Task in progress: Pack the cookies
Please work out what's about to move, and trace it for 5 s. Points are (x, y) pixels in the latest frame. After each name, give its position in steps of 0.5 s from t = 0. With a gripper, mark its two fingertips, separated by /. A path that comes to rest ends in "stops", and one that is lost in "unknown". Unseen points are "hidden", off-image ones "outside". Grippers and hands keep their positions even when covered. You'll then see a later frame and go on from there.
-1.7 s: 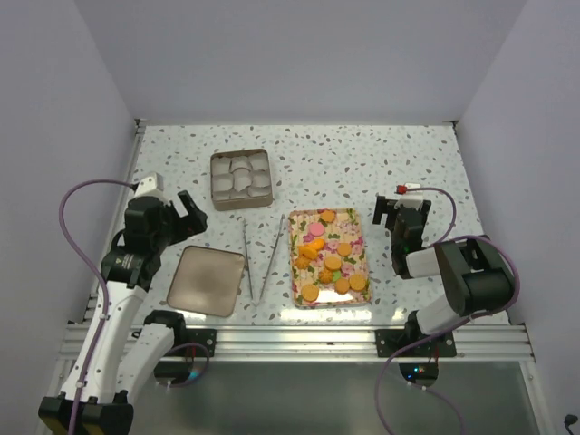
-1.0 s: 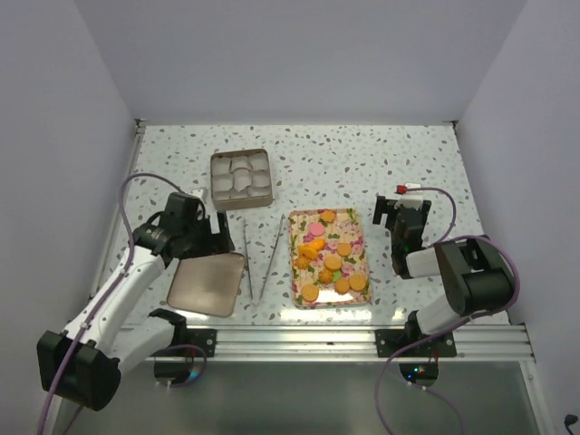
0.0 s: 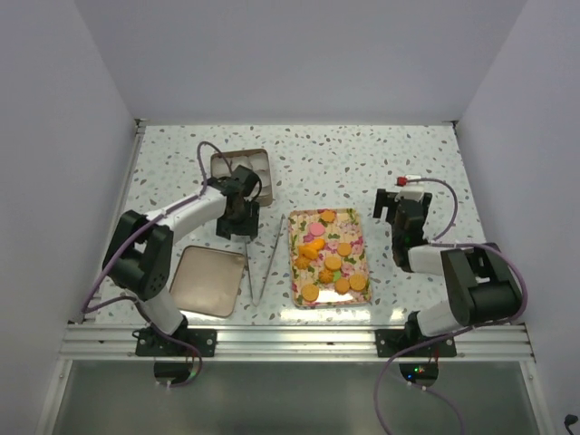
metal tongs: (261, 259) (261, 259) (266, 218) (272, 177) (278, 143) (274, 140) (273, 137) (274, 133) (275, 130) stops
robot's left gripper: (232, 238)/(253, 239) (241, 245)/(249, 245) (254, 227)/(256, 227) (255, 159)/(256, 158) (274, 127)/(274, 127) (267, 120)/(268, 120) (267, 120)/(268, 120) (274, 111)/(274, 111) (275, 105)/(275, 105) (276, 108)/(276, 107) (267, 115)/(272, 109)
robot's right gripper: (382, 199)/(413, 201) (387, 163)/(421, 167) (348, 182)/(372, 189) (317, 171)/(322, 172) (285, 186)/(288, 183) (287, 167)/(288, 162) (284, 164)/(290, 159) (271, 156)/(273, 153) (268, 148)/(266, 147) (266, 147)/(264, 148) (265, 144)/(264, 145)

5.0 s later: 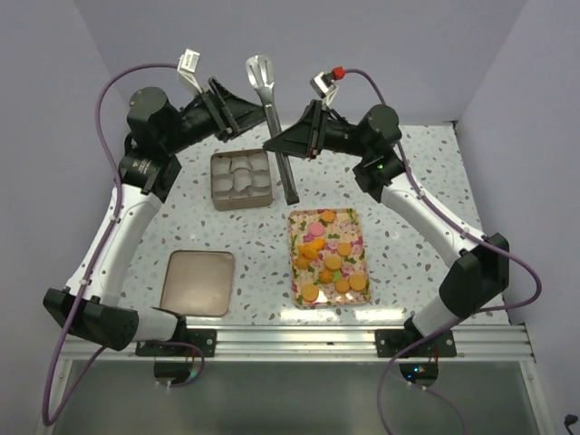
metal tongs: (275, 128) (275, 130) (309, 181) (343, 232) (342, 245) (343, 227) (343, 225) (341, 226) (336, 213) (310, 189) (279, 179)
round orange cookie: (328, 216) (328, 216) (328, 216) (328, 216) (328, 216) (328, 216) (328, 216) (326, 216) (319, 201) (289, 177) (258, 168)
robot's left gripper: (265, 116)/(271, 110) (237, 135)/(247, 129) (222, 179)/(234, 174) (224, 207)/(236, 202) (223, 213)/(234, 209) (222, 217)/(234, 213) (223, 216)/(235, 212) (224, 215)/(236, 211) (223, 215)/(236, 211) (220, 209)/(233, 205) (211, 213)/(226, 208)
robot's right gripper: (265, 144)/(264, 145) (265, 143)/(266, 145) (299, 182)/(306, 183) (337, 242)/(346, 241) (336, 256)/(351, 254) (335, 238)/(352, 236) (335, 237)/(352, 234) (338, 236)/(350, 234) (335, 224)/(347, 222) (298, 175)/(309, 174) (270, 190)/(280, 192)

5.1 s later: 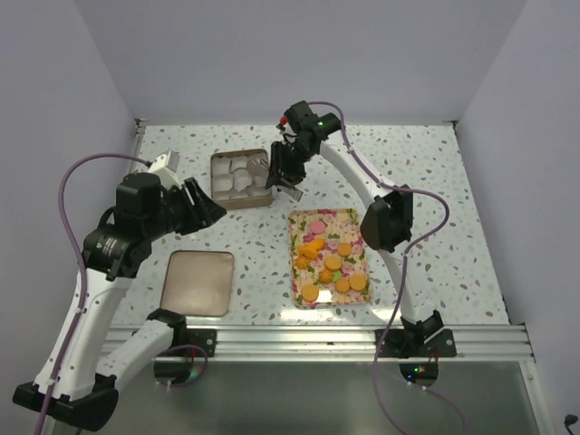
metal tongs: (275, 179) (276, 179) (277, 179) (293, 167) (318, 171) (342, 205) (354, 219) (356, 223) (353, 230) (341, 232) (334, 232)
square tin with white paper cups: (241, 179) (241, 179) (241, 179) (241, 179) (241, 179) (241, 179) (242, 179) (245, 193) (250, 222) (255, 230) (256, 231)
round orange cookie: (256, 168) (256, 170) (256, 181) (256, 181) (256, 181) (256, 181) (256, 181) (259, 195) (265, 222) (269, 232) (270, 233)
robot's left gripper: (211, 214)/(225, 210) (210, 215)/(225, 210) (212, 213)/(227, 208) (215, 206)/(230, 200) (212, 198)/(227, 192) (201, 195)/(215, 190) (212, 202)/(217, 201) (211, 213)/(213, 213) (220, 245)/(222, 244) (210, 250)/(234, 243) (213, 242)/(237, 235)
robot's right gripper: (268, 188)/(278, 190) (269, 188)/(281, 190) (271, 188)/(285, 191) (278, 180)/(294, 184) (322, 177)/(339, 181) (347, 236)/(365, 238) (346, 228)/(364, 229) (349, 231)/(368, 232) (347, 241)/(365, 241) (334, 241)/(352, 239) (329, 240)/(348, 238)

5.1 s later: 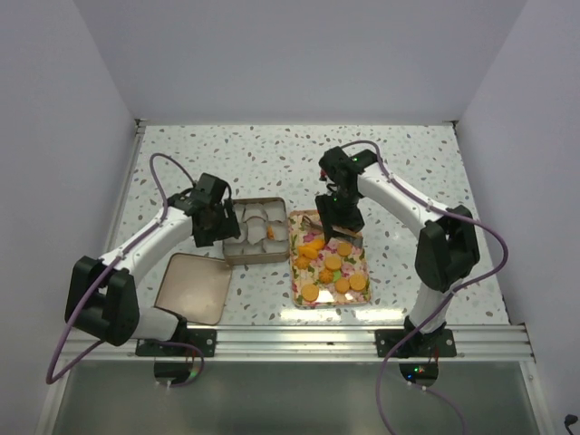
metal tongs: (333, 232) (330, 236) (330, 238) (333, 241) (333, 240) (331, 234) (329, 228) (323, 224) (313, 225) (309, 225) (306, 217)
square tin with white paper cups: (256, 231) (259, 229) (266, 223) stops
round orange cookie: (270, 233) (273, 231) (280, 227) stops
round pink cookie: (316, 227) (314, 227) (312, 226) (312, 225) (312, 224) (311, 218) (309, 211) (304, 207) (294, 205) (288, 205) (283, 206)
robot's left gripper: (213, 243)/(237, 236) (223, 243)/(244, 236) (234, 231)/(254, 222) (232, 226)/(252, 217) (228, 224)/(249, 215) (227, 226)/(248, 217) (223, 230)/(244, 221) (222, 224)/(243, 216) (219, 224)/(241, 215) (218, 225)/(239, 217) (215, 227)/(237, 218)
robot's right gripper: (327, 242)/(345, 239) (326, 247)/(344, 243) (326, 247)/(344, 244) (330, 250)/(347, 247) (333, 258)/(350, 253) (328, 247)/(345, 242) (333, 251)/(345, 247) (316, 210)/(328, 206) (306, 227)/(318, 223) (308, 236)/(323, 232) (307, 229)/(325, 224)

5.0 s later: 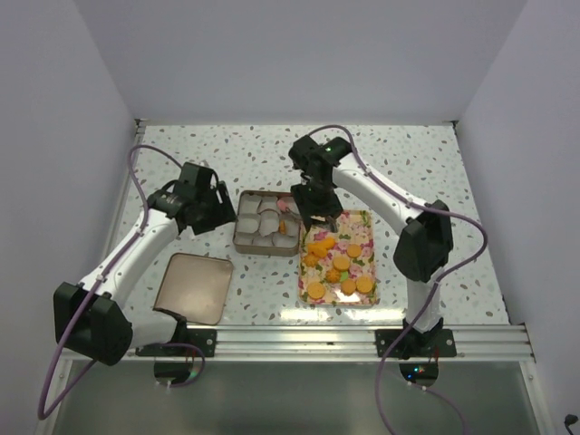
metal tongs: (306, 217) (340, 247) (345, 257) (346, 256) (344, 259) (340, 256) (326, 237) (298, 204) stops
orange fish-shaped cookie: (316, 250) (316, 250) (316, 250) (316, 250) (316, 250) (315, 247) (303, 229) (275, 192) (270, 193) (273, 200) (273, 202)
robot's right gripper: (309, 229)/(327, 224) (340, 258)/(359, 253) (341, 270)/(359, 265) (341, 273)/(357, 268) (341, 276)/(356, 272) (341, 273)/(350, 270) (330, 249)/(338, 247) (296, 207)/(303, 205) (288, 213)/(295, 211) stops

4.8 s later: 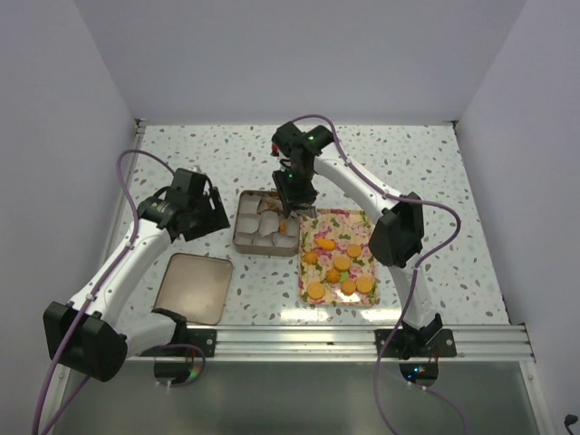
metal tongs: (289, 206) (305, 201) (330, 218) (355, 249) (352, 250) (349, 250) (341, 238) (300, 195) (277, 200) (272, 208) (270, 207)
orange fish-shaped cookie: (325, 243) (325, 243) (325, 243) (325, 243) (325, 243) (327, 241) (322, 230) (276, 182) (255, 189) (251, 204) (251, 211)
robot's left gripper: (205, 233)/(228, 225) (205, 233)/(228, 225) (205, 232)/(228, 224) (209, 232)/(231, 223) (208, 234)/(231, 226) (208, 234)/(231, 226) (209, 235)/(231, 227) (203, 226)/(226, 217) (169, 215)/(199, 201) (170, 217)/(201, 205) (172, 218)/(203, 206)
robot's right gripper: (287, 216)/(298, 213) (290, 215)/(301, 212) (333, 225)/(347, 222) (349, 261)/(365, 258) (346, 264)/(363, 261) (345, 266)/(362, 263) (343, 257)/(353, 254) (297, 195)/(307, 193) (271, 215)/(280, 213) (270, 222)/(281, 221) (265, 219)/(278, 218)

